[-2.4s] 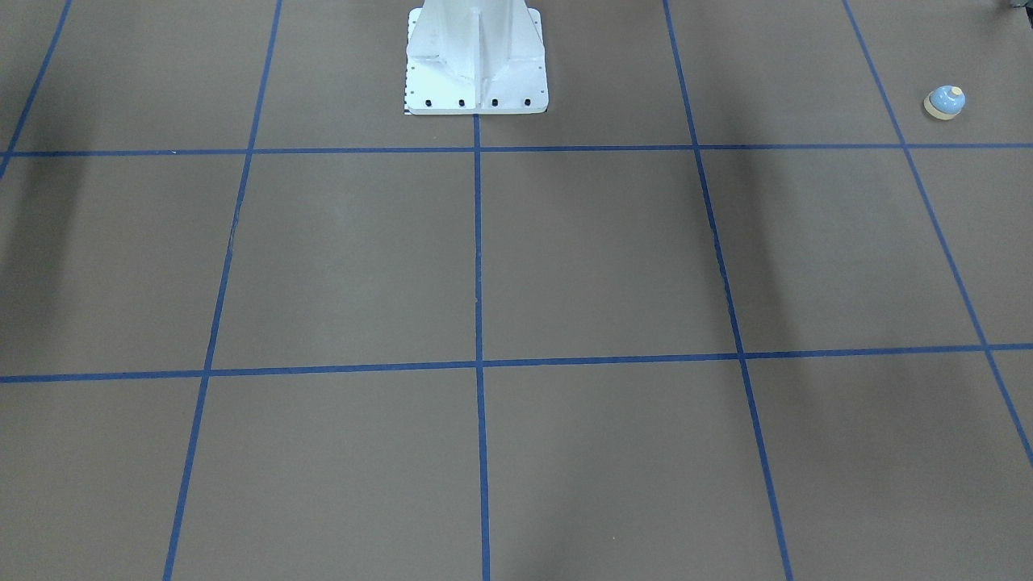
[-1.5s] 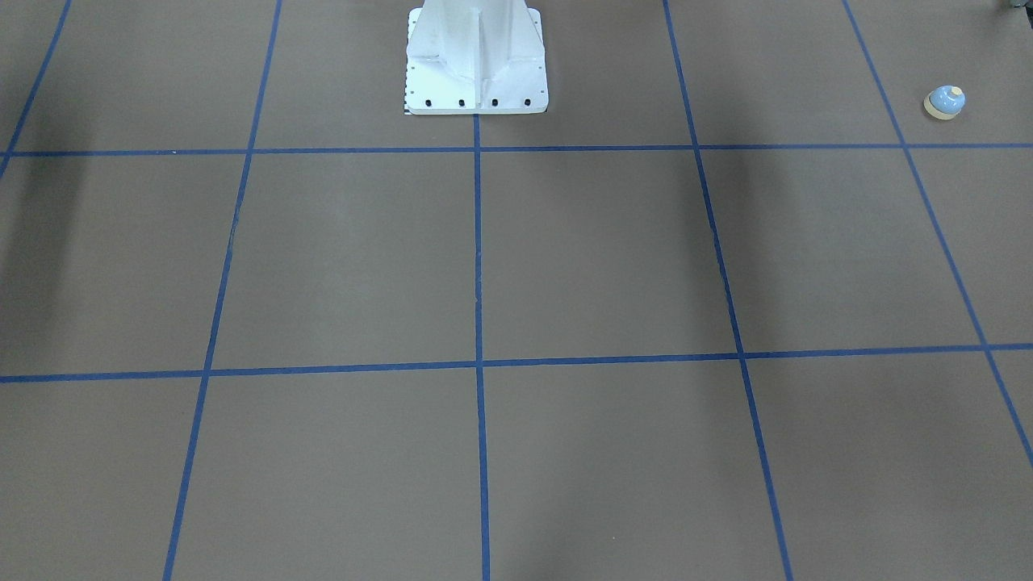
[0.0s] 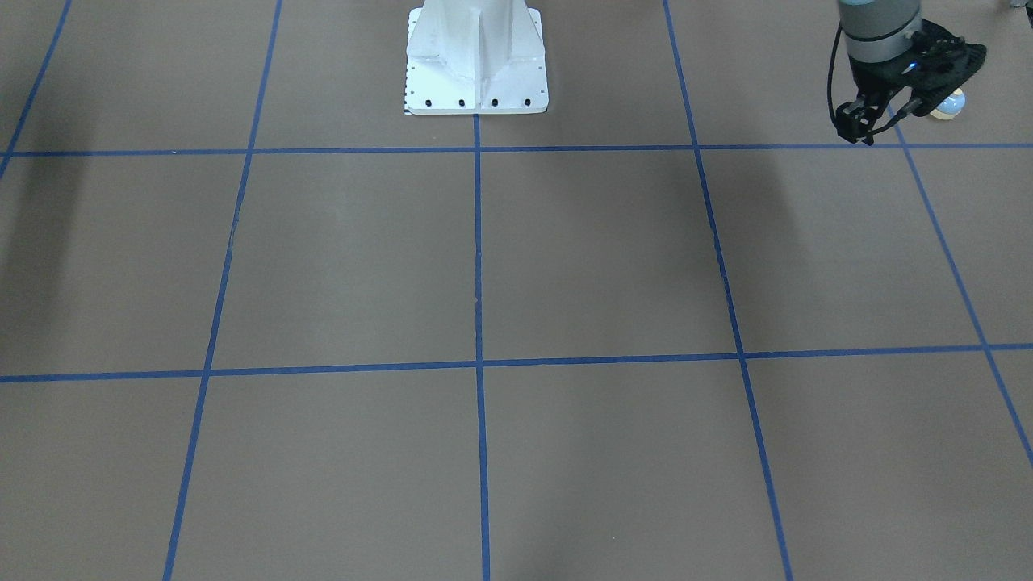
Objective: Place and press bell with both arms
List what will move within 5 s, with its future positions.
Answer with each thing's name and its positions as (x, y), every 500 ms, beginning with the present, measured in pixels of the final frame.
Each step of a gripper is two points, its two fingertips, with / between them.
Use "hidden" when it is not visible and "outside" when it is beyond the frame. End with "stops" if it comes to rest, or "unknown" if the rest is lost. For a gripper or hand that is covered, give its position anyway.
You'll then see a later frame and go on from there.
light blue bell: (944, 102) (944, 102) (944, 102) (944, 102) (944, 102) (944, 102) (944, 102) (944, 102) (955, 92) (971, 77) (987, 62)
robot's left gripper: (920, 96)/(870, 142) (877, 73)/(854, 124) (886, 78)/(882, 125) (910, 76)/(913, 118) (913, 71)/(923, 110) (926, 71)/(938, 109) (932, 76)/(943, 112) (942, 80)/(953, 116) (949, 82)/(958, 118) (957, 87)/(963, 113) (995, 61)/(1000, 89)

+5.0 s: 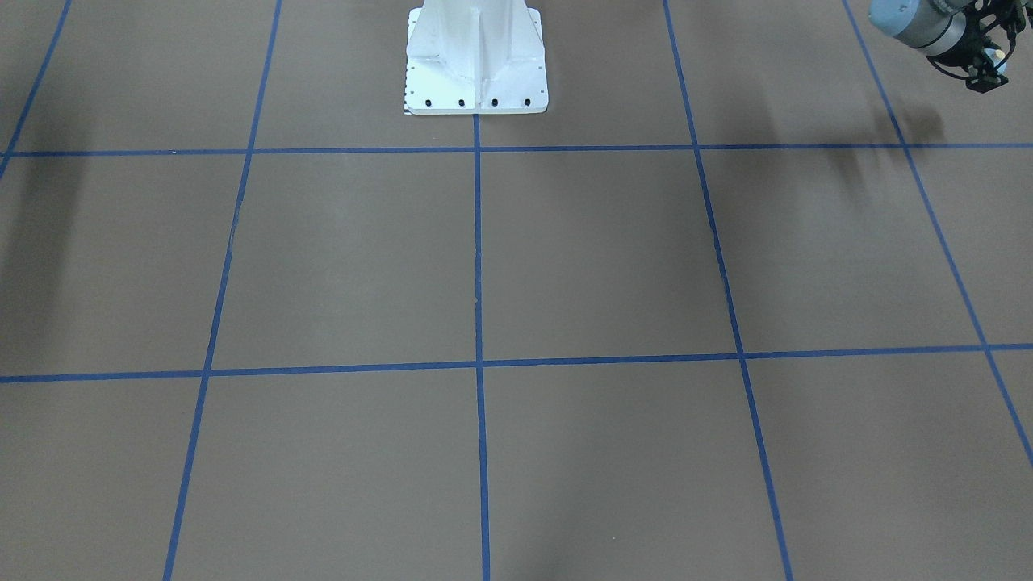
light blue bell: (988, 61) (964, 62) (937, 70) (879, 144) (821, 218) (702, 249) (603, 269) (546, 300) (488, 331) (479, 337) (478, 339)
robot's left gripper: (996, 59)/(1001, 87) (985, 34)/(981, 67) (947, 82)/(937, 116) (942, 172)/(918, 206) (847, 246)/(809, 273) (707, 272)/(660, 280) (599, 287)/(554, 282) (528, 327)/(484, 320) (499, 356)/(456, 349) stops

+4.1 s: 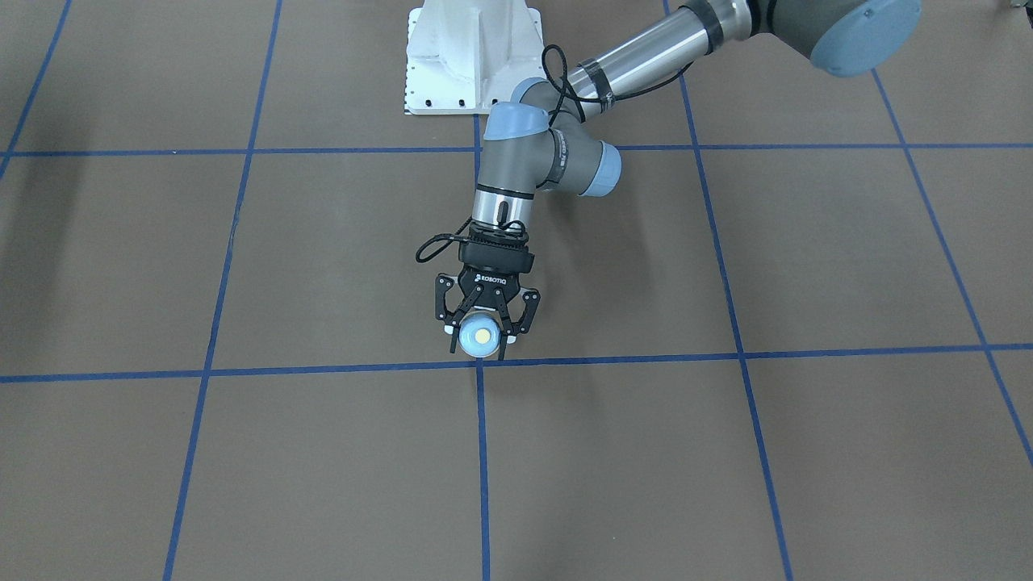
robot's left gripper: (497, 358)/(455, 351) (494, 364)/(453, 357) (495, 362)/(454, 356) (495, 360)/(455, 354) (490, 354)/(446, 347) (488, 351)/(429, 339) (513, 389)/(448, 372) (664, 454)/(594, 436) (831, 453)/(760, 433) (972, 408)/(900, 390) outside/(1013, 317)
robot's right gripper: outside outside outside outside outside outside outside outside outside (184, 321)/(103, 330) (351, 327)/(280, 326)

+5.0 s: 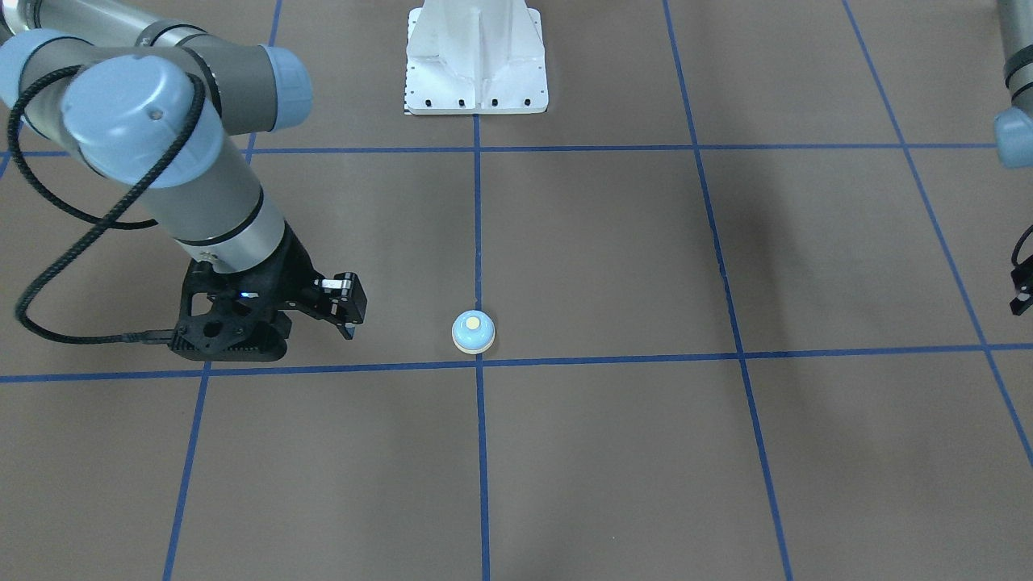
robot's left gripper: outside/(1018, 312) outside outside stops
robot's right gripper: (353, 328)/(286, 327) (374, 329)/(367, 329) (433, 344)/(433, 344) (466, 332)/(466, 332) (474, 328)/(474, 328) (474, 327)/(474, 327) (470, 326)/(470, 326) (469, 324)/(469, 324) (474, 327)/(474, 327) (414, 326)/(376, 324) (245, 289)/(169, 296)

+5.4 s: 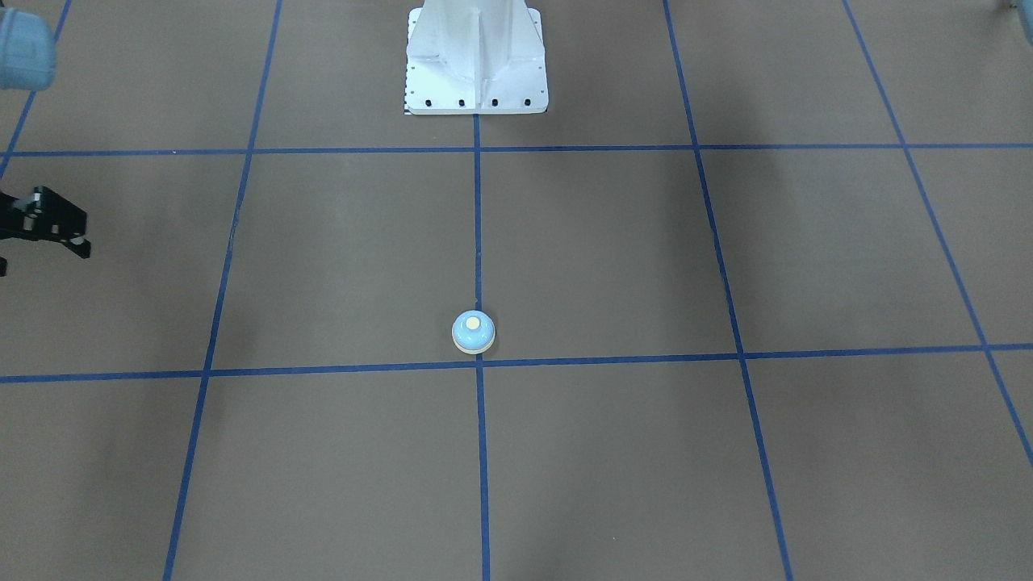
robot's right gripper: (90, 248)/(12, 264) outside outside outside outside outside outside stops

